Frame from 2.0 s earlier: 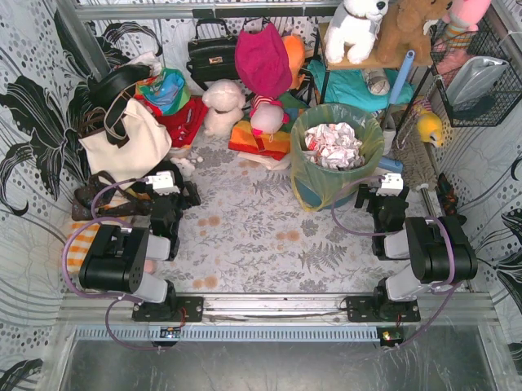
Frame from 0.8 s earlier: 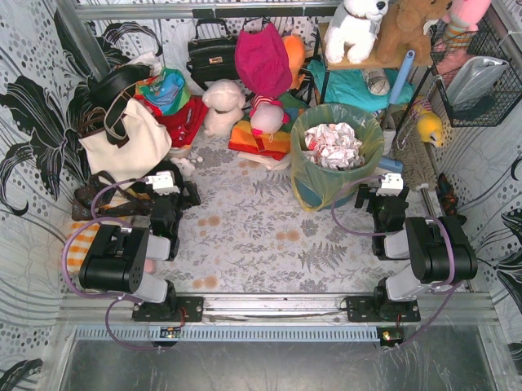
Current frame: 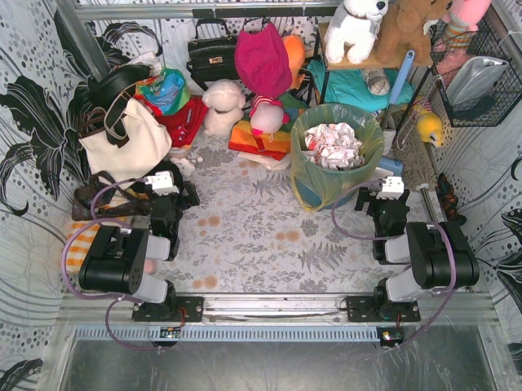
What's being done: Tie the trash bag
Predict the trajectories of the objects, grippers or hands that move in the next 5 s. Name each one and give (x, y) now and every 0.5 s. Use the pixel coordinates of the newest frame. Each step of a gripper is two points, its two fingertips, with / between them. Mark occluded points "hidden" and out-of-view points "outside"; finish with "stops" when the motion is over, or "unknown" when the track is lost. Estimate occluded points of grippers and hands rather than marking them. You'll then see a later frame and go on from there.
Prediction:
robot's left gripper: (166, 186)/(192, 183) (168, 179)/(196, 175) (176, 156)/(205, 153) (193, 141)/(222, 135) (242, 143)/(272, 138) (273, 149)/(297, 144) (289, 145)/(304, 138) (290, 147)/(300, 141) (291, 147)/(297, 143) (290, 147)/(296, 144) (284, 142)/(286, 140)
robot's right gripper: (362, 190)/(390, 191) (373, 183)/(402, 187) (379, 177)/(409, 183) (389, 161)/(420, 170) (387, 137)/(419, 146) (379, 130)/(407, 137) (378, 119)/(398, 124) (375, 118)/(389, 121) (373, 121)/(378, 122) (372, 122)/(376, 122) (370, 123)/(371, 123)

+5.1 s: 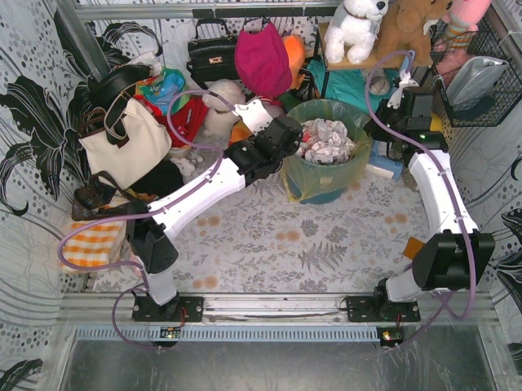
teal trash bin: (326, 152) (284, 151) (251, 180) (257, 204) (261, 204) stops
yellow trash bag with crumpled paper: (326, 150) (285, 150) (252, 179) (258, 202) (262, 201) stops
robot's left gripper: (280, 141)/(283, 139) (241, 148)/(244, 147) (204, 177)/(207, 176) (210, 200)/(212, 200) (212, 192)/(217, 191) (199, 186)/(226, 182) (163, 184)/(187, 171) (197, 240)/(212, 230) (213, 246)/(223, 238) (225, 247)/(233, 241) (227, 248)/(230, 245)
robot's right gripper: (368, 125)/(369, 125) (330, 136)/(331, 136) (294, 177)/(295, 177) (299, 196)/(300, 197) (292, 199)/(303, 202) (298, 182)/(320, 188) (330, 170)/(349, 177) (324, 211)/(337, 218) (320, 212)/(331, 219) stops

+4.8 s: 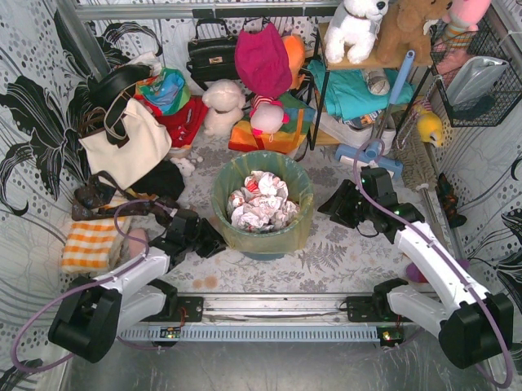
robot's left gripper: (226, 249)/(232, 245) (223, 247)/(223, 247) (211, 241)/(212, 240) (215, 242)/(224, 236) (220, 242)/(229, 236) (220, 241)/(224, 239) (222, 240)/(222, 240) (229, 240)/(229, 240) stops
robot's right gripper: (319, 209)/(329, 216) (319, 209)/(329, 215) (319, 209)/(328, 215) (319, 208)/(328, 215) (319, 209)/(328, 215) (319, 210)/(328, 217) (315, 221)/(323, 227) (303, 231)/(311, 237) (296, 236)/(303, 242) (293, 236)/(296, 239) (298, 238)/(298, 238)

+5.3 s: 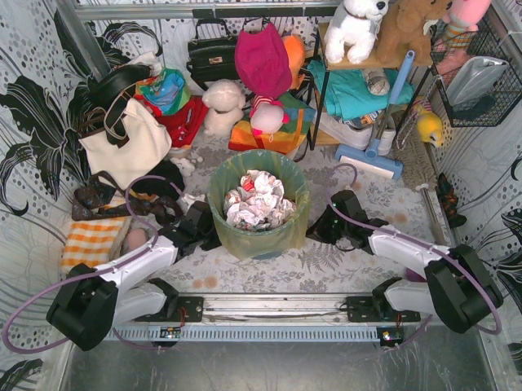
robot's left gripper: (228, 242)/(228, 242) (226, 239)/(226, 239) (227, 238)/(227, 238) (227, 239)/(227, 239) (226, 238)/(226, 238) (226, 238)/(226, 238) (225, 239)/(225, 239) (225, 240)/(225, 240) (219, 235)/(219, 235) (212, 233)/(212, 233) (213, 218)/(213, 218)
robot's right gripper: (305, 234)/(305, 234) (324, 237)/(324, 237) (315, 230)/(324, 234) (304, 230)/(314, 233) (307, 226)/(320, 228) (307, 229)/(318, 233) (303, 237)/(313, 245) (301, 248)/(303, 250) (318, 235)/(318, 235) (324, 220)/(324, 220) (324, 199)/(324, 199)

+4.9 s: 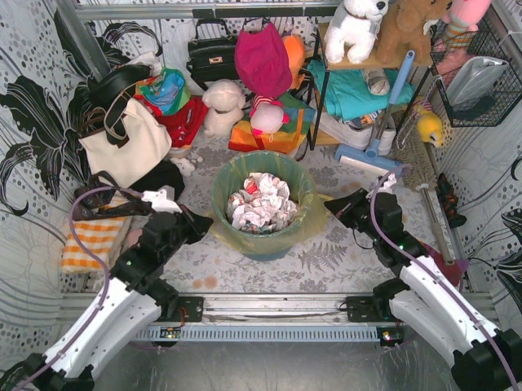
teal trash bin: (263, 205) (263, 205) (263, 205) (268, 201) (275, 194) (273, 194) (274, 191) (270, 189) stops
yellow trash bag with crumpled paper: (267, 203) (267, 197) (265, 193) (269, 188) (274, 180) (272, 182) (275, 180) (272, 170) (272, 183) stops
robot's left gripper: (213, 222)/(213, 222) (216, 206)/(216, 206) (218, 191)/(218, 191) (245, 167)/(245, 167) (237, 154)/(237, 154) (233, 166)/(233, 166) (255, 165)/(255, 165) (238, 133)/(238, 133) (251, 178)/(251, 178) (248, 165)/(248, 165) (248, 159)/(248, 159)
robot's right gripper: (325, 202)/(325, 202) (320, 179)/(320, 179) (306, 174)/(306, 174) (291, 168)/(291, 168) (294, 155)/(294, 155) (292, 153)/(292, 153) (295, 152)/(295, 152) (297, 137)/(297, 137) (301, 167)/(301, 167) (303, 157)/(303, 157) (298, 148)/(298, 148)

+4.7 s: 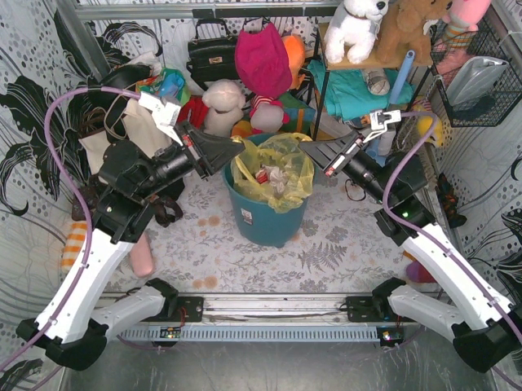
yellow trash bag with crumpled paper: (272, 172) (276, 186) (275, 182) (273, 179) (273, 176) (271, 176) (270, 175) (269, 178) stops
robot's left gripper: (244, 144)/(244, 144) (250, 186)/(250, 186) (252, 206)/(252, 206) (251, 165)/(251, 165) (241, 171)/(241, 171) (239, 153)/(244, 156) (251, 156)/(254, 165) (258, 165)/(260, 175) (228, 177)/(236, 194) (241, 201)/(249, 215) (203, 189)/(218, 202)
robot's right gripper: (300, 143)/(300, 143) (299, 170)/(299, 170) (302, 175)/(302, 175) (296, 140)/(296, 140) (304, 163)/(304, 163) (277, 141)/(279, 140) (278, 130)/(280, 129) (279, 118)/(280, 116) (280, 127)/(281, 125) stops

